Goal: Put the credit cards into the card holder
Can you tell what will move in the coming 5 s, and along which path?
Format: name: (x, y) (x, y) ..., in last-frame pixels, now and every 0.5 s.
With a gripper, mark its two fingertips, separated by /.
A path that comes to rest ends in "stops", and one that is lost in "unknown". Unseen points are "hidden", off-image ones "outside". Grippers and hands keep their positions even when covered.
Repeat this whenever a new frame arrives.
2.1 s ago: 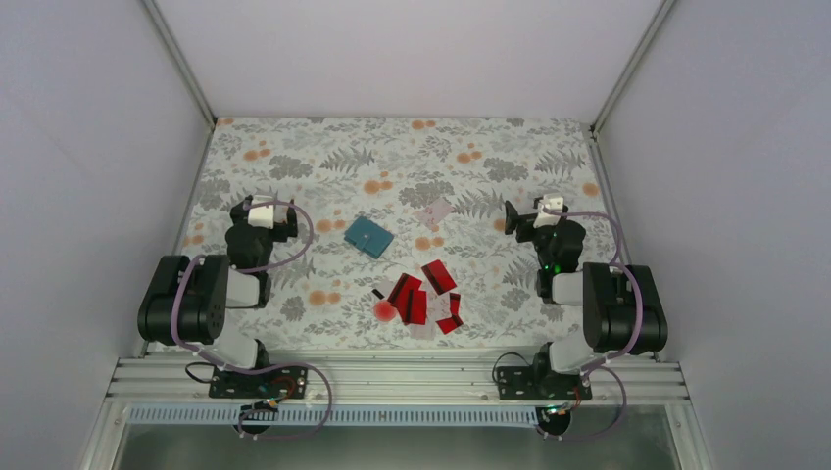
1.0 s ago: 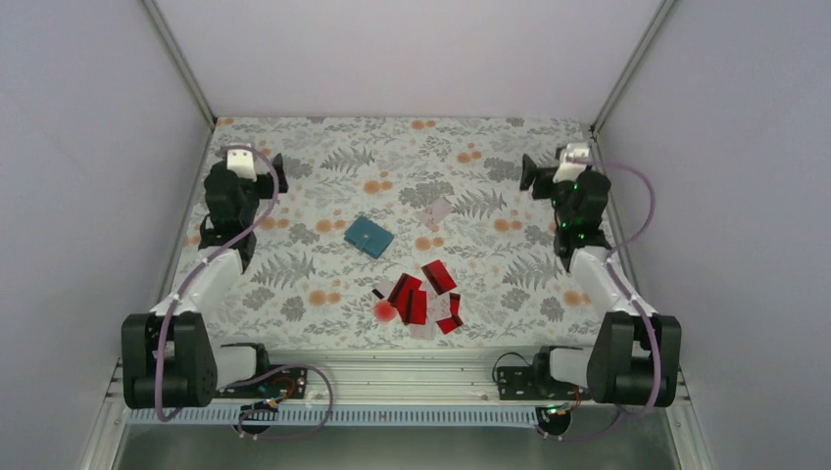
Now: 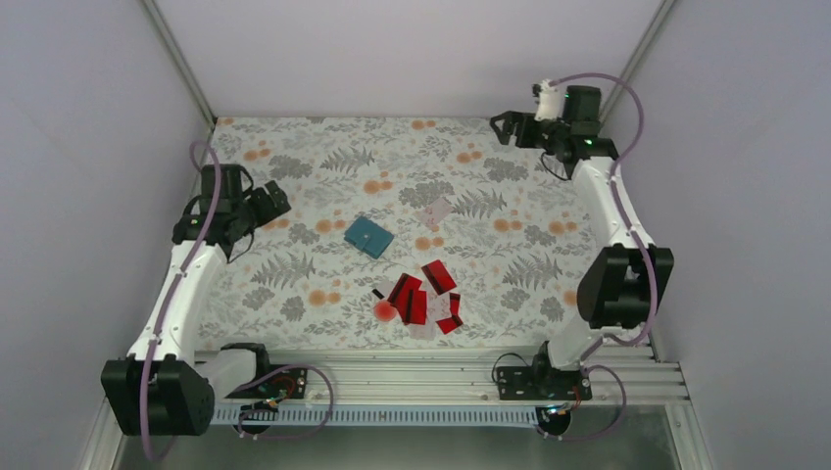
robot's left gripper: (248, 215)/(285, 195) (313, 241)/(345, 220) (344, 257)/(370, 233) (352, 247)/(370, 230) (351, 227)/(372, 215) (336, 224)/(366, 219) (345, 223)/(369, 221) (352, 231)/(372, 230) (352, 235)/(368, 235) (358, 236)/(366, 236) (361, 237)/(364, 237)
robot's right gripper: (491, 121)/(523, 123) (411, 173)/(438, 162) (392, 199)/(412, 188) (393, 222)/(402, 217) (388, 240)/(395, 236) (397, 206)/(419, 197) (421, 157)/(463, 156) (425, 189)/(465, 188) (424, 189)/(464, 189) (420, 194)/(459, 194) (404, 211)/(440, 209)

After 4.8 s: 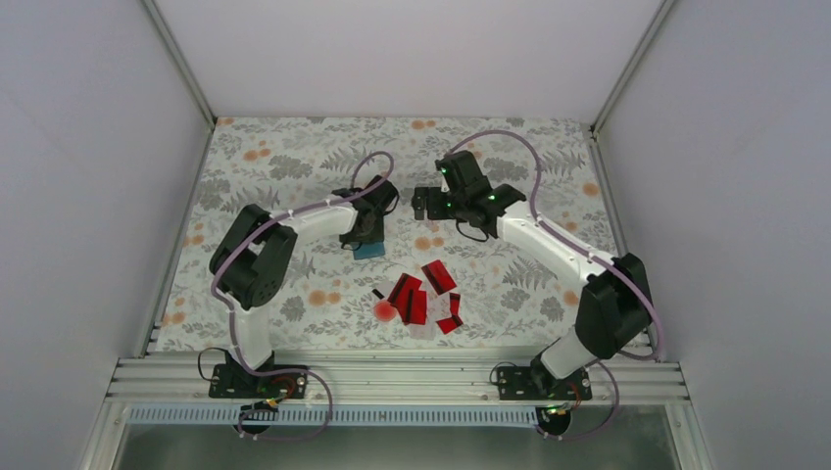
teal card holder: (369, 239) (378, 241) (383, 241) stops
robot's left gripper: (361, 235)/(364, 235) (366, 233)/(369, 233) (365, 230)/(366, 230) (373, 225)/(374, 225) (378, 219)/(379, 219) (378, 216)/(379, 216) (373, 217)/(374, 217) (367, 216)/(368, 216) (364, 219)/(365, 218) (340, 228)/(361, 225) (373, 209)/(382, 209)
robot's right gripper: (413, 201)/(451, 200) (386, 240)/(415, 238) (382, 236)/(406, 237) (383, 226)/(415, 226) (382, 218)/(414, 220) (392, 225)/(412, 227) (398, 226)/(413, 227) (407, 231)/(418, 231) (410, 234)/(411, 234) stops

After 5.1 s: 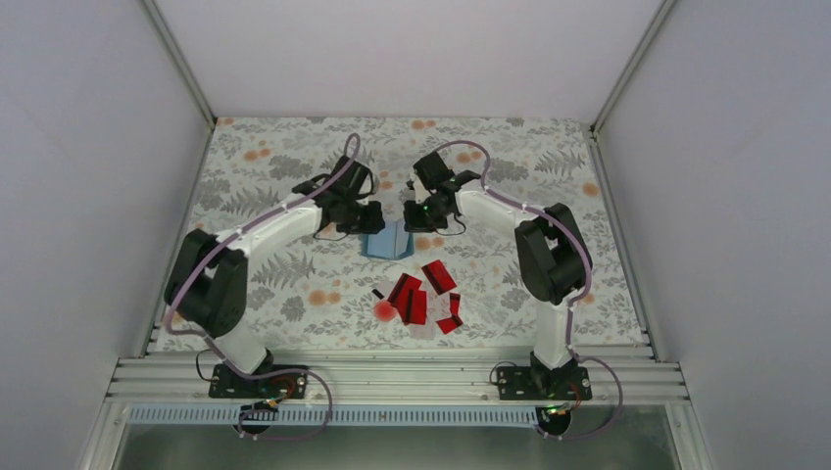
robot's left gripper: (376, 225)/(384, 225) (370, 241)/(376, 240) (363, 246)/(369, 245) (360, 244)/(366, 244) (362, 240)/(369, 239) (381, 224)/(388, 224) (395, 231)/(401, 232) (402, 234)/(411, 233) (405, 237)/(410, 235) (398, 228)/(400, 227) (391, 236)/(393, 235)
robot's right gripper: (406, 228)/(408, 228) (409, 236)/(411, 236) (406, 236)/(414, 235) (407, 229)/(425, 227) (412, 221)/(435, 218) (419, 233)/(443, 232) (433, 265)/(458, 269) (429, 278)/(456, 284) (426, 277)/(454, 282) (425, 275)/(454, 276) (417, 287)/(447, 286)

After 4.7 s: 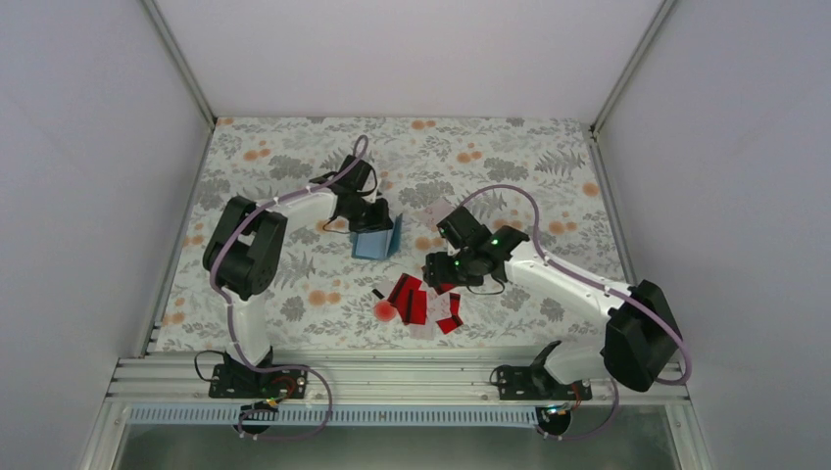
red credit card with black stripe: (417, 306) (417, 306) (417, 306) (417, 306) (417, 306) (417, 306) (417, 306) (417, 306) (418, 306) hidden (421, 199)
robot's right gripper: (424, 277)/(453, 277) (409, 302)/(443, 301) (399, 317)/(436, 319) (395, 318)/(427, 322) (397, 320)/(428, 324) (397, 318)/(426, 322) (397, 316)/(426, 319) (399, 313)/(424, 317) (404, 313)/(426, 316) (399, 286)/(421, 289) (411, 215)/(432, 219)

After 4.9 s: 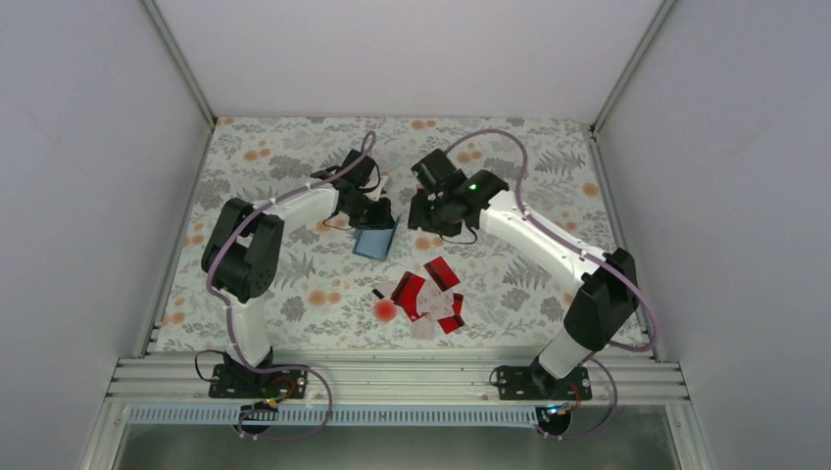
teal card holder: (375, 240) (392, 240) stops
red credit card with black stripe: (422, 201) (413, 178) (408, 196) (403, 215) (402, 225) (401, 229) (401, 230) (400, 229) (403, 229) (412, 230) (414, 233)
robot's left gripper: (391, 226)/(394, 226) (397, 248)/(400, 248) (394, 249)/(397, 249) (390, 248)/(393, 248) (387, 236)/(392, 236) (393, 221)/(401, 220) (390, 223)/(399, 222) (397, 225)/(400, 225) (400, 226)/(400, 225) (410, 227)/(410, 227) (412, 229)/(412, 229)
robot's right gripper: (410, 220)/(431, 225) (401, 193)/(420, 197) (396, 199)/(412, 203) (393, 226)/(407, 231) (395, 240)/(408, 242) (393, 242)/(406, 243) (393, 244)/(406, 244) (392, 241)/(404, 242) (398, 237)/(420, 240) (418, 227)/(426, 230) (418, 233)/(420, 235)

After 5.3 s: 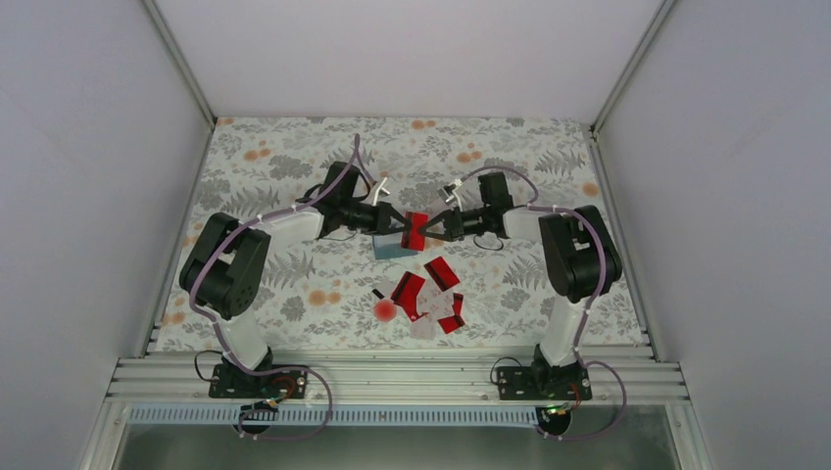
teal card holder: (395, 243) (395, 243) (395, 243) (395, 243) (386, 242) (363, 239) (363, 237) (365, 232) stops
red credit card with black stripe: (414, 231) (415, 226) (428, 221) (444, 220) (448, 222) (449, 222) (451, 223) (450, 226) (446, 229) (436, 234) (410, 235)
robot's left gripper: (411, 227)/(411, 227) (404, 222)/(412, 221) (381, 216)/(395, 221) (390, 235)/(403, 245) (393, 244)/(395, 246) (367, 229)/(381, 233) (357, 213)/(368, 215) (352, 237)/(359, 237) (349, 237)/(362, 237) stops
robot's right gripper: (418, 232)/(419, 232) (420, 225)/(420, 225) (435, 221)/(436, 221) (451, 219)/(452, 219) (454, 219)/(455, 219) (455, 218)/(456, 218) (457, 220)/(458, 221) (457, 222)/(458, 222) (452, 226)/(453, 226) (443, 231)/(443, 232) (410, 230)/(411, 230)

